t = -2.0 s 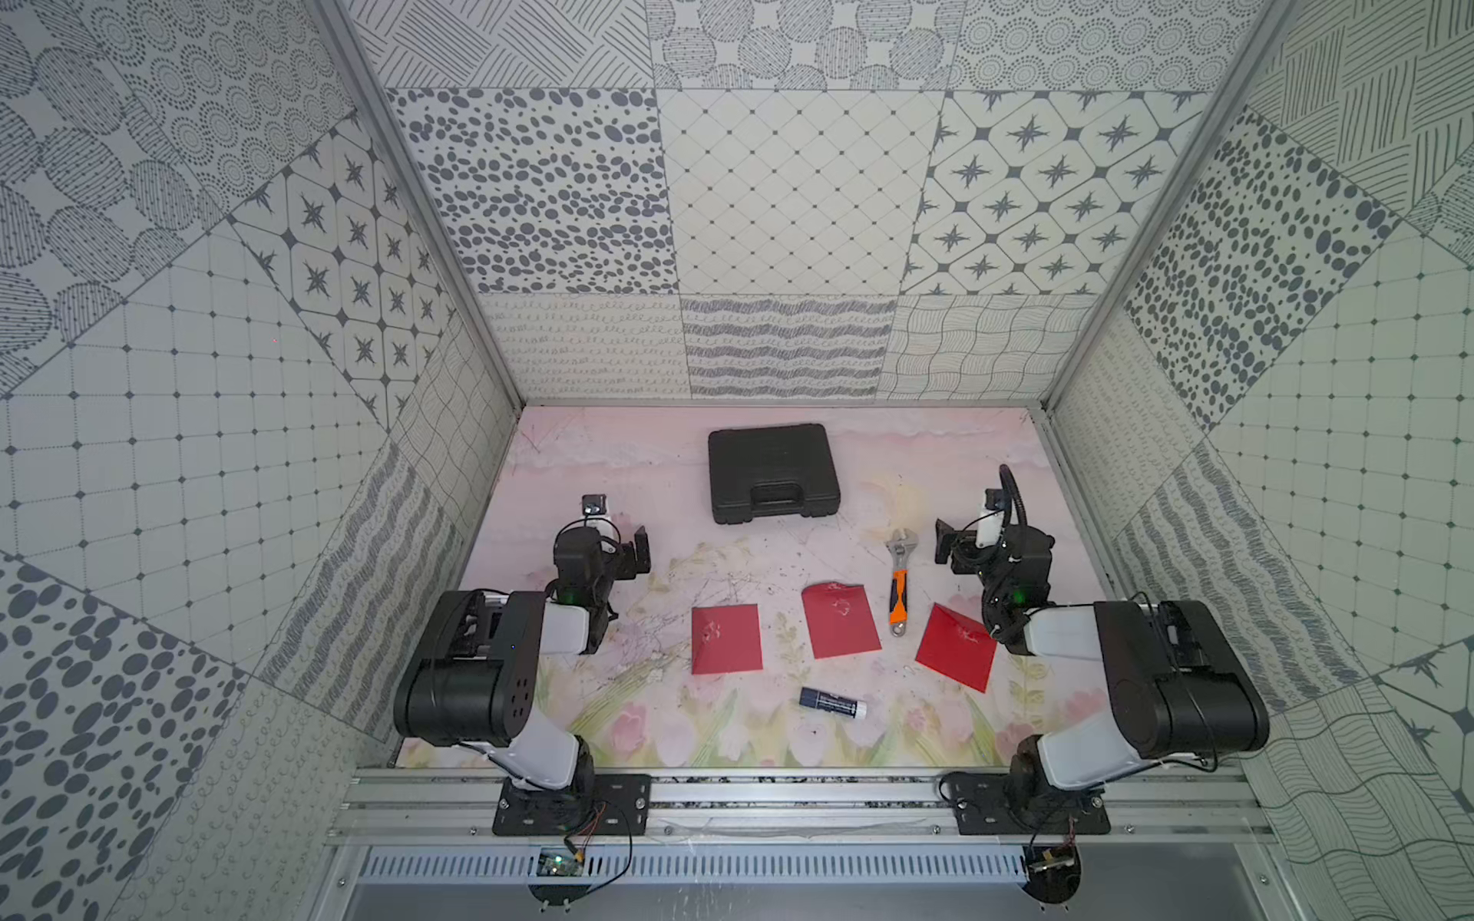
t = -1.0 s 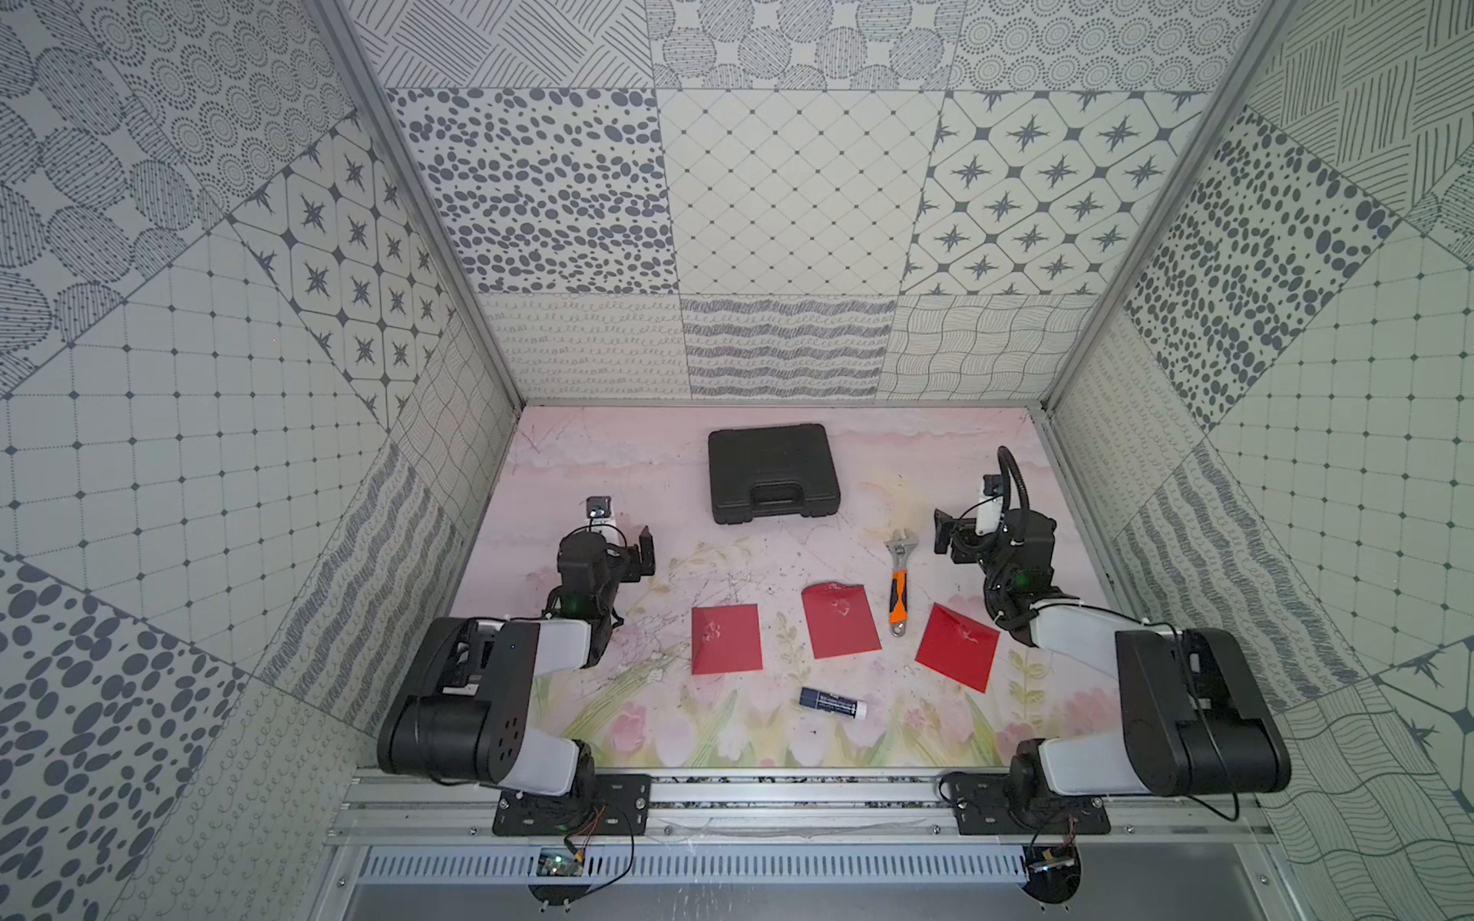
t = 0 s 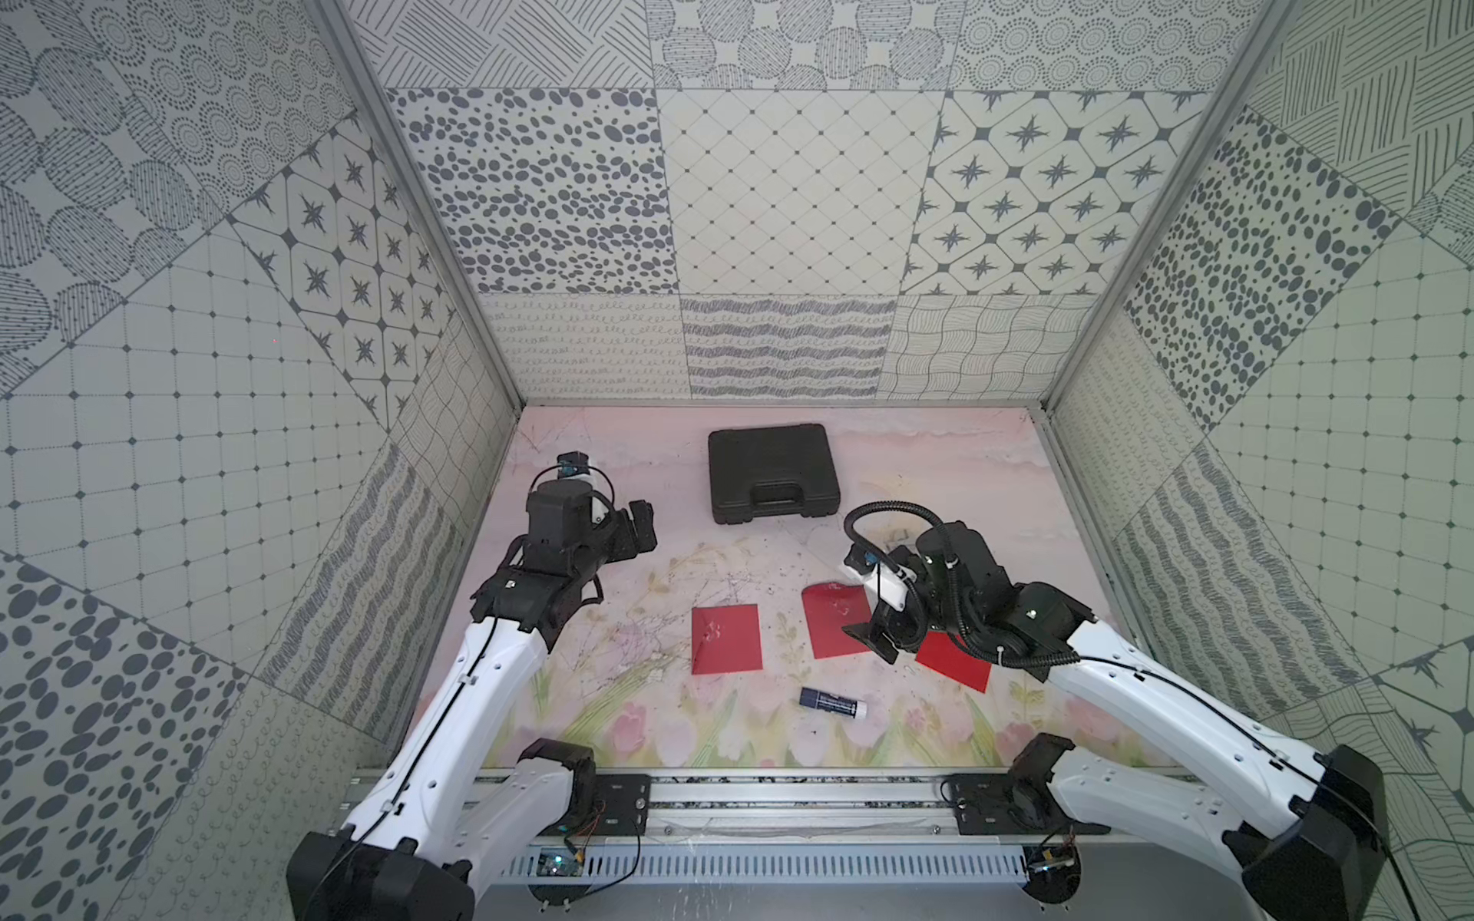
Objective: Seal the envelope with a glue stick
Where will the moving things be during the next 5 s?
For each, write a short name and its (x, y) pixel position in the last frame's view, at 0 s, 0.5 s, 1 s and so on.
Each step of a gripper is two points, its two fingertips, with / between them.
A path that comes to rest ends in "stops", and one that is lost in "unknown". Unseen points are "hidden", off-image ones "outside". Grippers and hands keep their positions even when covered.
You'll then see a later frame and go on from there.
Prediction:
blue and white glue stick: (834, 702) (834, 702) (834, 702) (834, 702) (834, 702) (827, 686) (831, 630) (824, 615) stops
dark blue glue cap: (808, 698) (808, 698) (808, 698) (808, 698) (808, 698) (799, 675) (805, 611) (797, 597) (797, 603) stops
robot's left gripper: (591, 520)/(648, 508) (589, 545)/(648, 536) (585, 552)/(646, 544) (585, 555)/(646, 546) (584, 555)/(645, 546) (610, 557)/(662, 548) (667, 562)/(707, 559) (741, 565)/(772, 572) (779, 585)/(804, 593) (792, 600)/(805, 604) (791, 604)/(801, 607)
robot's right gripper: (844, 629)/(870, 574) (850, 710)/(854, 656) (852, 730)/(853, 690) (853, 727)/(855, 698) (848, 716)/(849, 699) (839, 697)/(841, 681) (831, 638)/(837, 623) (822, 637)/(827, 620) stops

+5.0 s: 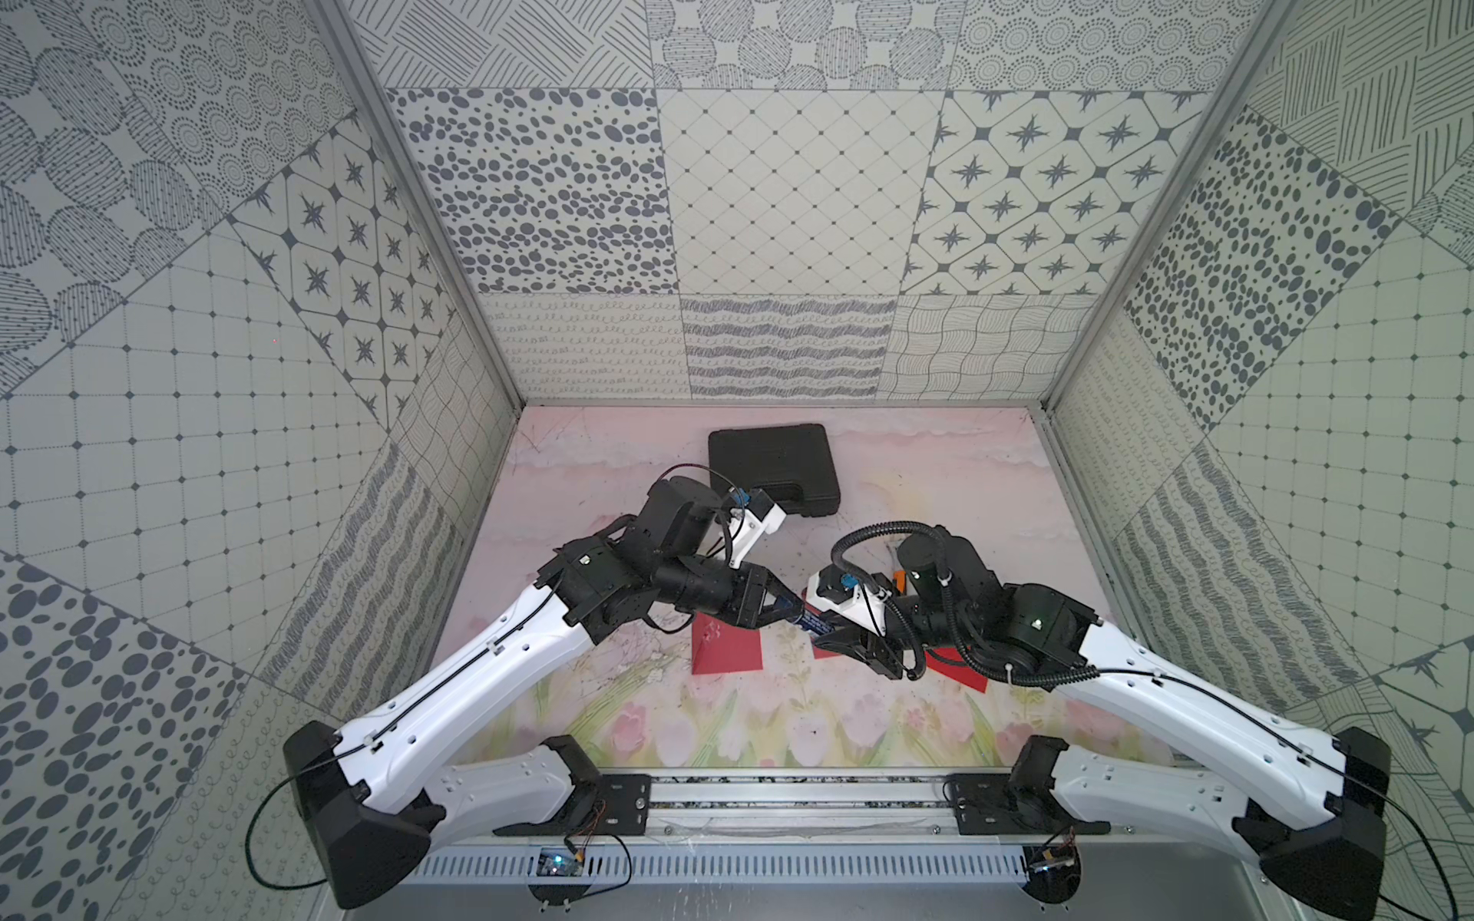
blue and white glue stick: (820, 624) (818, 631) (818, 631) (818, 631) (818, 631) (816, 631) (815, 635) (827, 645) (838, 654) stops
dark blue glue cap: (792, 608) (788, 615) (788, 615) (788, 615) (785, 615) (782, 613) (771, 606) hidden hidden hidden (659, 578)
robot's left gripper: (791, 604)/(801, 607) (784, 607)/(794, 611) (783, 608)/(793, 611) (783, 608)/(793, 611) (780, 607)/(791, 611) (776, 606)/(787, 610) (772, 603)/(783, 607) (758, 588)/(770, 591) (701, 563)/(714, 564) (657, 569)/(670, 570) (654, 582)/(668, 582)
robot's right gripper: (816, 642)/(818, 624) (811, 643)/(814, 625) (811, 645)/(814, 627) (812, 645)/(814, 627) (811, 645)/(813, 627) (809, 644)/(811, 625) (819, 655)/(822, 637) (841, 675)/(844, 658) stops

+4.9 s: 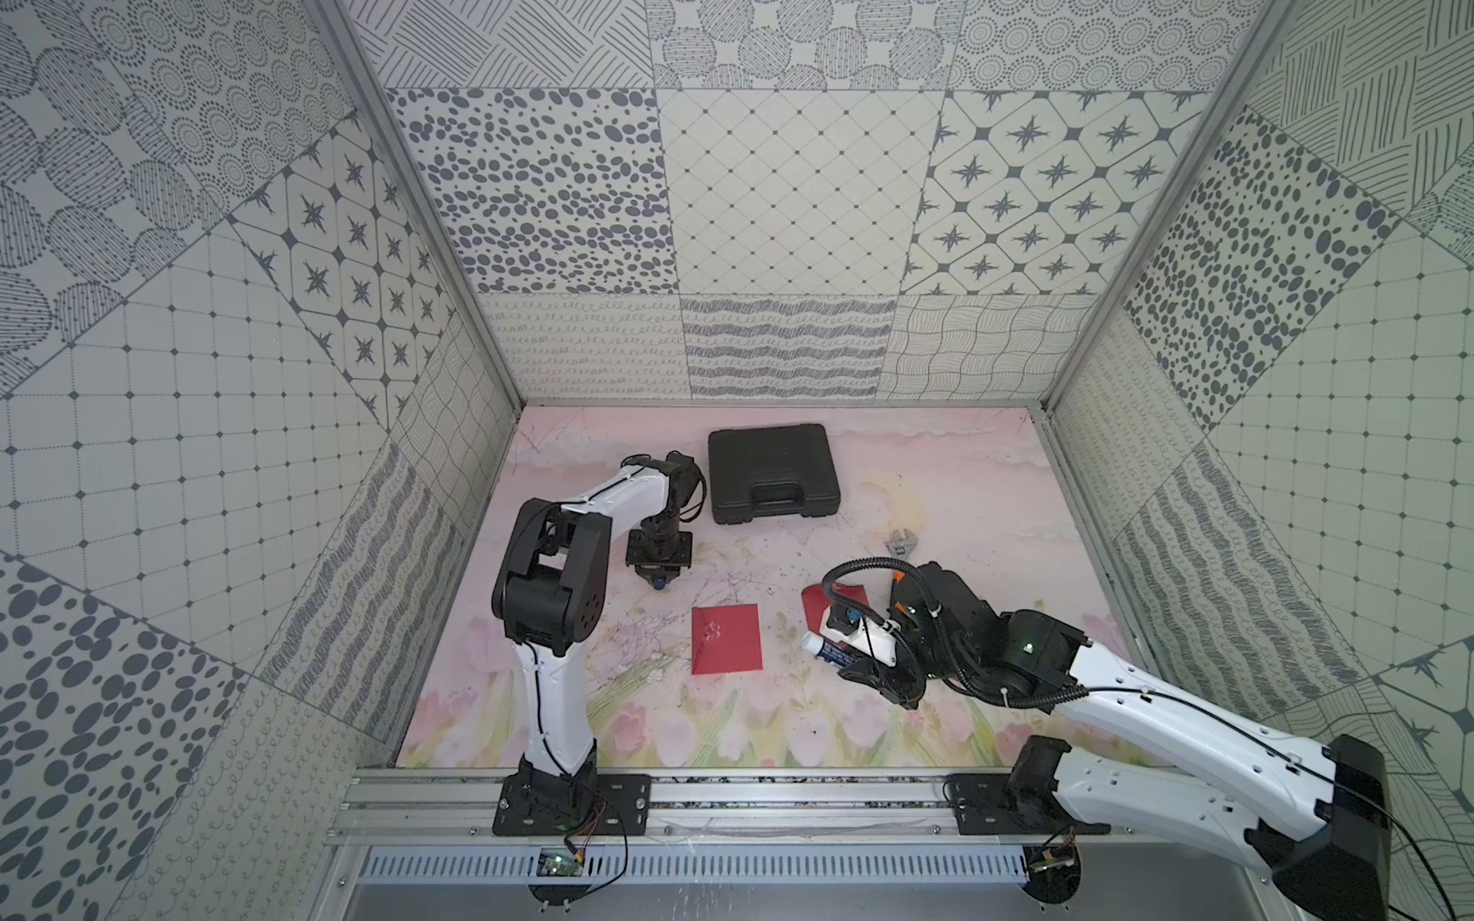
blue and white glue stick: (838, 654) (838, 654) (838, 652) (836, 594) (835, 536) (830, 509) (824, 513) stops
robot's left gripper: (654, 581)/(668, 582) (648, 584)/(670, 583) (644, 572)/(679, 569) (677, 531)/(705, 522) (733, 471)/(747, 473) (792, 469)/(789, 496) (824, 491)/(812, 524) (841, 502)/(830, 530) (842, 508)/(836, 525) (843, 509)/(836, 526) (834, 489)/(829, 506)
robot's right gripper: (841, 675)/(845, 658) (841, 675)/(845, 658) (842, 673)/(846, 656) (836, 616)/(843, 601) (838, 546)/(844, 530) (821, 553)/(824, 535) (816, 552)/(818, 534) (814, 551)/(815, 533) (813, 552)/(814, 534) (816, 559)/(818, 530) (820, 560)/(824, 521)

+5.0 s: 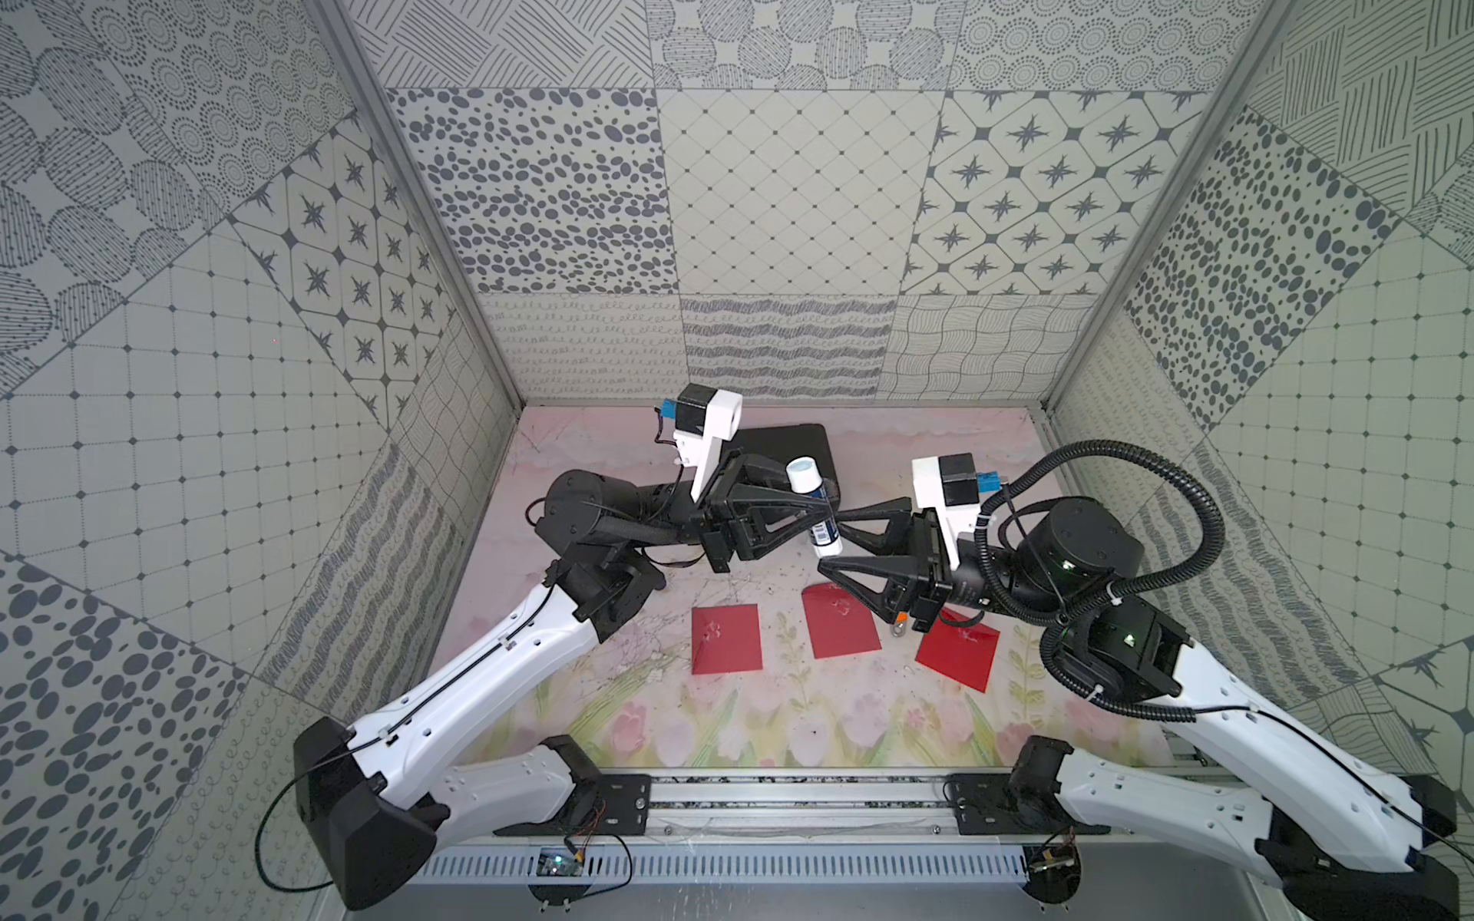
blue and white glue stick: (815, 507) (804, 451) (790, 426) (788, 421) (787, 416) (785, 412) (788, 417) (801, 424) (811, 460) (820, 497) (826, 508)
robot's left gripper: (834, 489)/(829, 506) (815, 429)/(814, 440) (798, 403)/(797, 413) (796, 398)/(794, 407) (797, 396)/(795, 405) (795, 391)/(792, 400) (797, 392)/(794, 400) (809, 401)/(808, 406) (815, 438)/(816, 451) (832, 481)/(831, 499) (846, 493)/(843, 512)
robot's right gripper: (820, 560)/(824, 521) (810, 503)/(822, 460) (811, 473)/(821, 447) (812, 464)/(820, 446) (811, 463)/(820, 442) (808, 455)/(816, 439) (807, 460)/(820, 445) (820, 494)/(844, 462) (853, 556)/(864, 513) (853, 573)/(857, 522) (847, 577)/(850, 526)

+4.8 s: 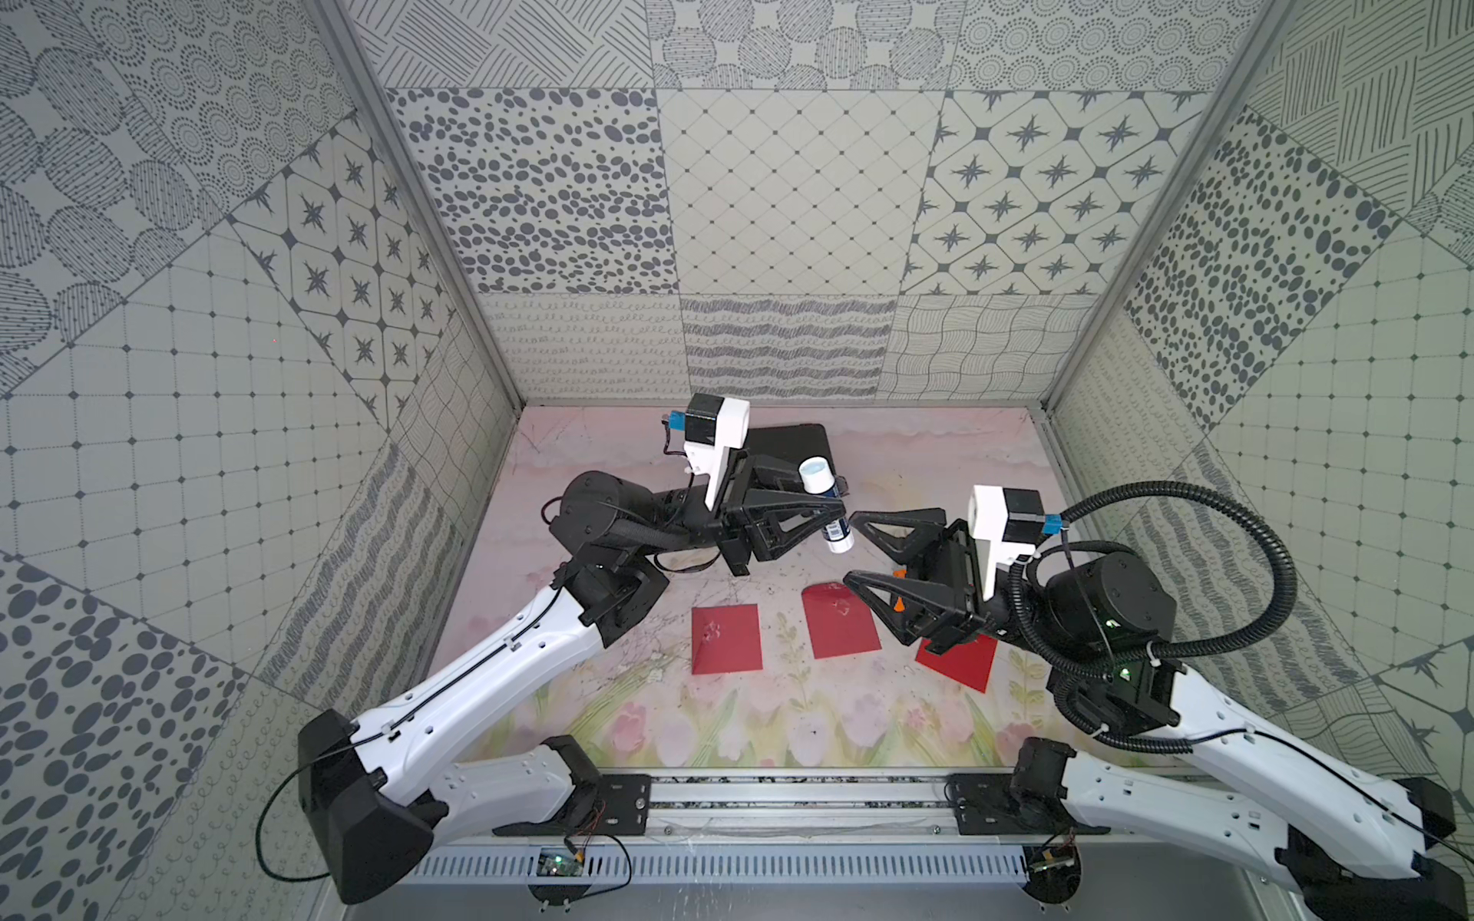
blue and white glue stick: (829, 504) (823, 513) (812, 512) (782, 468) (762, 429) (757, 415) (761, 421) (778, 446) (785, 457) (772, 441) (761, 429)
robot's left gripper: (845, 486)/(843, 504) (839, 501)/(835, 521) (831, 501)/(827, 521) (790, 442)/(793, 454) (765, 403)/(767, 409) (758, 392)/(758, 397) (757, 389)/(757, 393) (790, 406)/(787, 421) (795, 432)/(790, 453) (769, 419)/(770, 430) (761, 404)/(762, 410)
robot's right gripper: (847, 576)/(850, 523) (848, 577)/(852, 527) (817, 574)/(820, 531) (786, 528)/(808, 473) (776, 499)/(802, 455) (773, 463)/(797, 432) (777, 449)/(791, 432) (813, 483)/(816, 467) (839, 517)/(834, 488) (776, 506)/(803, 448) (769, 482)/(796, 437)

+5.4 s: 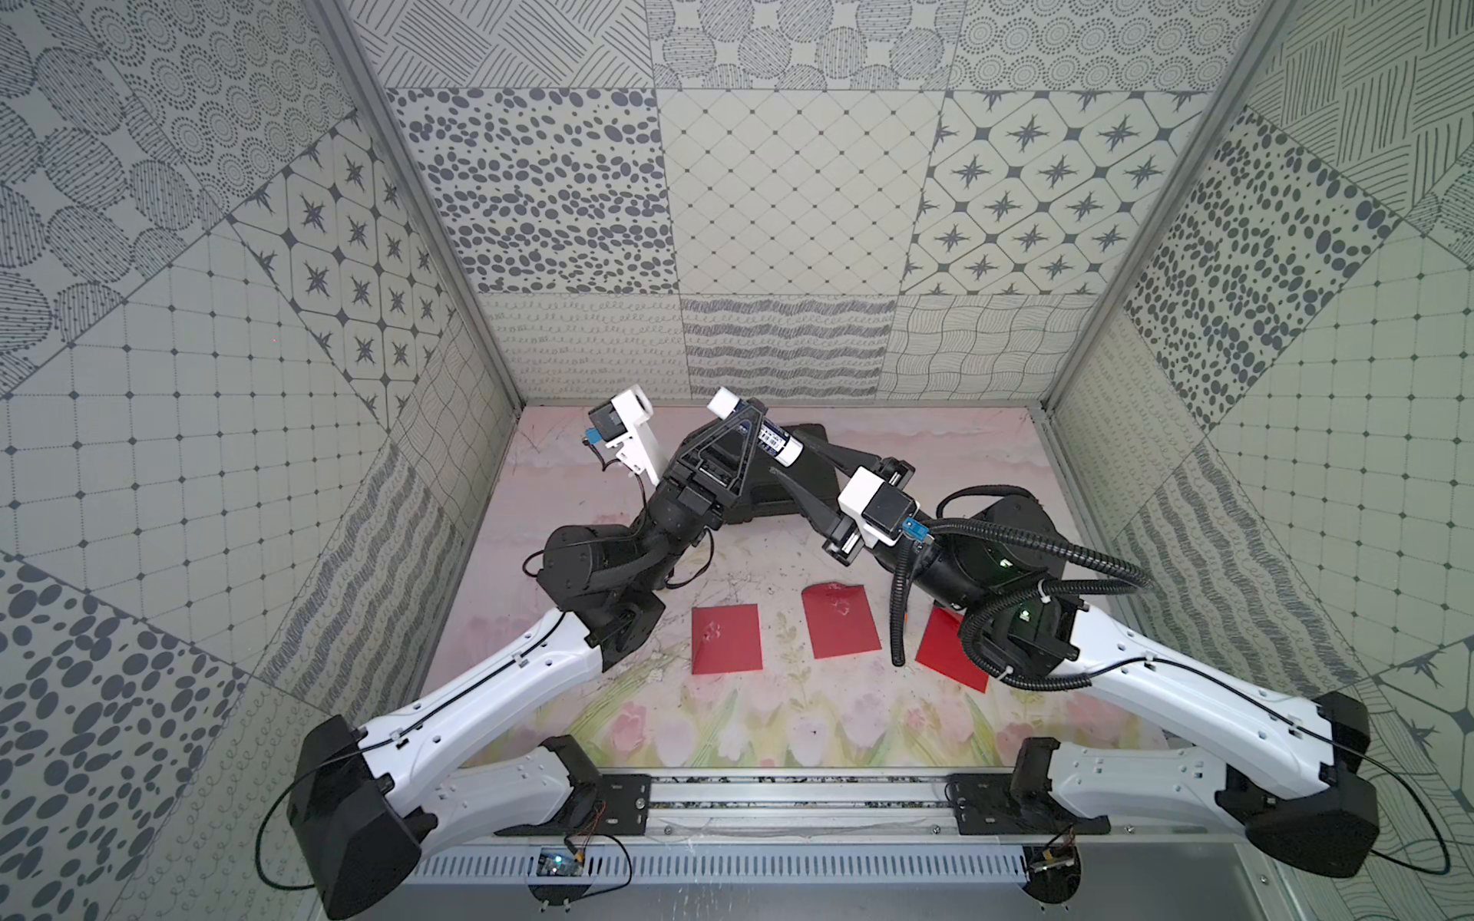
blue and white glue stick: (758, 426) (758, 426) (801, 474) (783, 477) (773, 451) (762, 426) (762, 426) (770, 431) (798, 463) (798, 475) (790, 451)
robot's left gripper: (759, 402)/(758, 408) (762, 403)/(761, 410) (814, 449)/(807, 470) (795, 451)/(790, 473) (776, 415)/(775, 425) (767, 404)/(766, 410) (766, 403)/(764, 409) (769, 404)/(767, 410) (813, 446)/(805, 467) (806, 454)/(799, 478) (789, 414)/(787, 427)
robot's right gripper: (770, 468)/(793, 436) (777, 465)/(790, 446) (830, 524)/(826, 509) (858, 536)/(859, 495) (779, 506)/(806, 454) (774, 481)/(797, 446) (777, 465)/(800, 435) (784, 463)/(797, 445) (830, 523)/(828, 505) (875, 542)/(872, 499) (787, 510)/(815, 455)

